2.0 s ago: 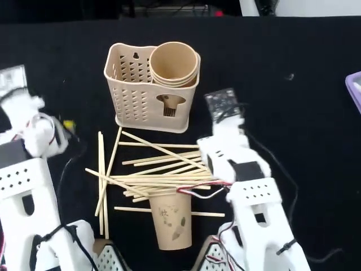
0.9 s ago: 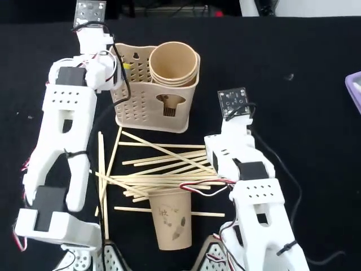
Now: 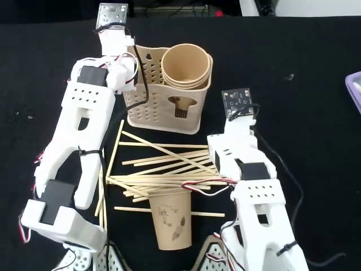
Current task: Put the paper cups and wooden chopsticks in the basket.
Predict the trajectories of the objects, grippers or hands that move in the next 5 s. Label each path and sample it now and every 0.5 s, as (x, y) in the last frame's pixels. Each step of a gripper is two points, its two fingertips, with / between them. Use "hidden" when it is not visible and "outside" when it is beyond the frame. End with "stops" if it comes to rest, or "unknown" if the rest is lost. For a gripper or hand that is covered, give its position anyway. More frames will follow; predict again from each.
brown paper cup: (171, 219) (171, 219) (171, 219) (171, 219) (171, 219) (171, 219) (174, 221) (173, 222) (172, 227) (165, 209) (194, 123)
left gripper: (130, 90)/(138, 85) (120, 69)/(131, 62) (47, 69)/(60, 61) (15, 125)/(25, 118) (23, 165)/(32, 159) (58, 195)/(65, 189) (54, 197)/(62, 191) stops
right gripper: (220, 158)/(228, 157) (220, 158)/(228, 157) (220, 158)/(228, 157) (219, 163)/(226, 158) (206, 181)/(210, 170) (183, 209)/(185, 191) (174, 207)/(174, 187) (164, 207)/(163, 187) (159, 206)/(158, 194) (162, 197)/(162, 190) (198, 139)/(202, 133)

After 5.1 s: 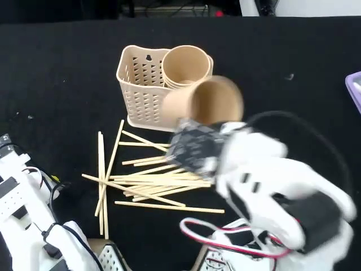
brown paper cup: (202, 103) (237, 48) (224, 36) (210, 32) (206, 34) (207, 33) (211, 29) (210, 35) (200, 42) (203, 28) (197, 37)
right gripper: (206, 125)/(212, 120) (227, 71)/(234, 66) (211, 60)/(218, 55) (197, 55)/(204, 50) (194, 56)/(201, 50) (195, 56)/(202, 50) (198, 52)/(205, 47) (197, 58)/(204, 53) (185, 65)/(194, 58) (179, 58)/(197, 43) (172, 58)/(192, 43)

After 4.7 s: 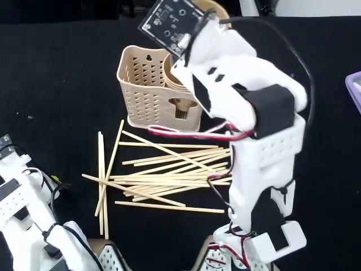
brown paper cup: (200, 31) (195, 41) (190, 56) (186, 68) stops
wooden chopstick: (167, 178) (167, 178) (167, 178) (167, 178) (167, 178) (167, 178) (167, 181) (175, 181) (187, 174) (190, 173) (192, 172)
wooden chopstick: (173, 182) (173, 182) (173, 182) (173, 182) (173, 182) (173, 182) (168, 184) (165, 181) (169, 174) (169, 177) (169, 181)
wooden chopstick: (163, 177) (163, 177) (163, 177) (163, 177) (163, 177) (163, 177) (162, 180) (162, 178) (166, 170) stops
right gripper: (175, 58)/(195, 42) (170, 59)/(191, 44) (183, 47)/(204, 33) (205, 43)/(228, 29) (214, 113)/(235, 100) (190, 162)/(202, 144) (174, 190)/(180, 174) (179, 185)/(182, 177) (188, 177)/(192, 170) (192, 178)/(198, 166) (197, 178)/(205, 162)

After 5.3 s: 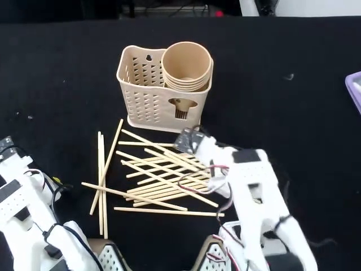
wooden chopstick: (193, 171) (200, 172) (205, 174) (204, 183) (200, 189) (199, 189) (198, 189) (197, 191) stops
wooden chopstick: (169, 183) (168, 186) (168, 188) (167, 189) (166, 190) (166, 190) (166, 190) (165, 192) (164, 195) stops
wooden chopstick: (166, 170) (163, 176) (160, 181) (161, 181) (161, 180) (161, 180) (161, 180) (160, 180) (159, 179) stops
right gripper: (200, 178)/(209, 160) (195, 175)/(202, 158) (191, 173)/(197, 159) (189, 179)/(194, 168) (180, 192)/(189, 175) (179, 191)/(189, 172) (178, 192)/(188, 173) (178, 192)/(187, 175) (178, 192)/(185, 178) (176, 192)/(182, 179) (176, 188)/(180, 181)

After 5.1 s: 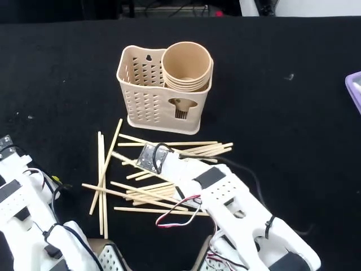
wooden chopstick: (195, 193) (196, 185) (196, 180) (189, 180) (162, 124) (140, 68) (133, 45) (138, 60) (145, 77) (140, 78) (140, 78)
left gripper: (52, 198)/(60, 192) (52, 198)/(60, 192) (52, 198)/(60, 192) (52, 198)/(60, 192) (52, 198)/(60, 192) (52, 198)/(60, 192) (52, 198)/(60, 192) (55, 196)/(64, 191) (59, 193)/(70, 189) (78, 186)/(98, 186) (87, 187)/(115, 205)
right gripper: (176, 187)/(179, 182) (174, 178)/(177, 173) (171, 171)/(174, 165) (163, 171)/(166, 165) (140, 108)/(146, 103) (120, 44)/(128, 39) (109, 15)/(118, 10) (143, 51)/(161, 43) (185, 94)/(213, 80) (221, 158)/(240, 152) (217, 174)/(235, 168)

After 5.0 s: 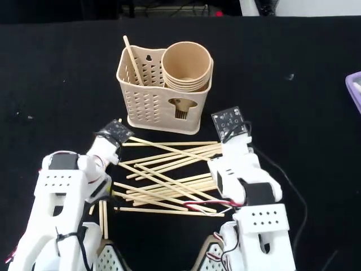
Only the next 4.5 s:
wooden chopstick: (105, 167) (107, 167) (107, 166) (108, 166) (110, 170) (111, 172) stops
wooden chopstick: (100, 183) (101, 183) (100, 181) (95, 170) stops
wooden chopstick: (104, 186) (104, 186) (104, 185) (102, 176) stops
wooden chopstick: (169, 212) (169, 212) (169, 212) (169, 212) (169, 212) (169, 212) (169, 212) (168, 213) (163, 213) (162, 213)
wooden chopstick: (168, 148) (168, 148) (168, 148) (170, 148) (182, 151) (186, 152) stops
wooden chopstick: (164, 197) (164, 197) (164, 196) (166, 190) (167, 184) (167, 182) stops
wooden chopstick: (158, 181) (158, 181) (159, 181) (164, 181) (167, 178) stops
left gripper: (87, 187)/(115, 205) (87, 190)/(109, 209) (91, 192)/(106, 209) (92, 191)/(101, 201) (91, 190)/(99, 203) (94, 189)/(105, 204) (100, 190)/(116, 206) (103, 192)/(116, 210) (103, 194)/(112, 206) (102, 195)/(109, 207)

